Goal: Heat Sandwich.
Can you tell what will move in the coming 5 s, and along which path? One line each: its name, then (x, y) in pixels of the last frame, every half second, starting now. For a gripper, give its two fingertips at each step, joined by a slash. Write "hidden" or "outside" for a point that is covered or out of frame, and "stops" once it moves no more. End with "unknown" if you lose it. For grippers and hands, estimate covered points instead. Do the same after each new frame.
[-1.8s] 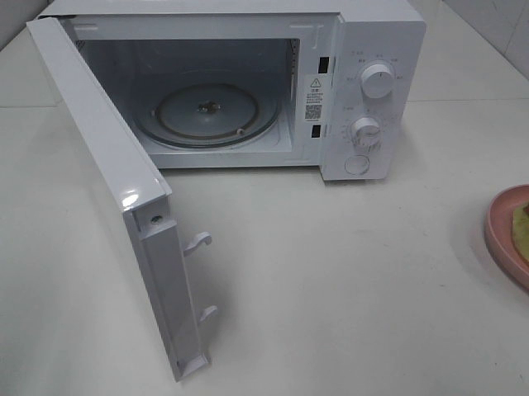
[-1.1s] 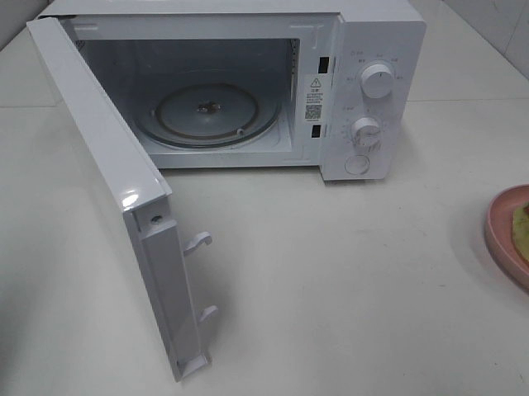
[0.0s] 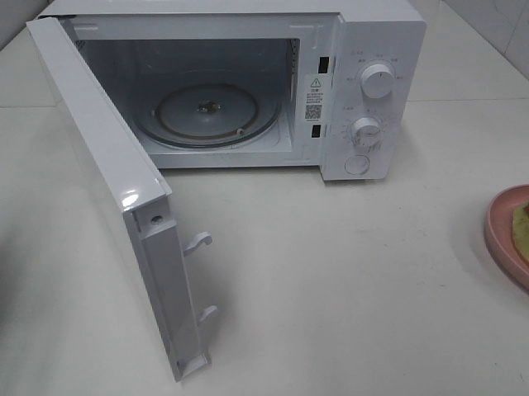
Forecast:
white microwave door: (116, 191) (116, 191) (122, 190) (173, 152) (193, 120) (197, 110) (197, 107) (196, 103) stops
left gripper: outside outside (96, 196)/(83, 161) (148, 181)/(133, 148) (217, 147)/(196, 116) (276, 127)/(250, 98) (317, 123)/(288, 94) (336, 116)/(305, 89) (340, 113)/(308, 87) (348, 111)/(314, 87) (340, 137)/(308, 113)

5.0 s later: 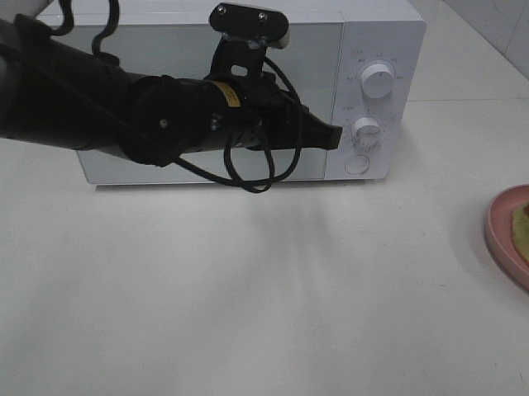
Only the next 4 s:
left gripper: (340, 137)/(308, 113) (287, 196)/(285, 158) (176, 204)/(167, 156) (87, 200)/(69, 144) outside outside outside outside outside

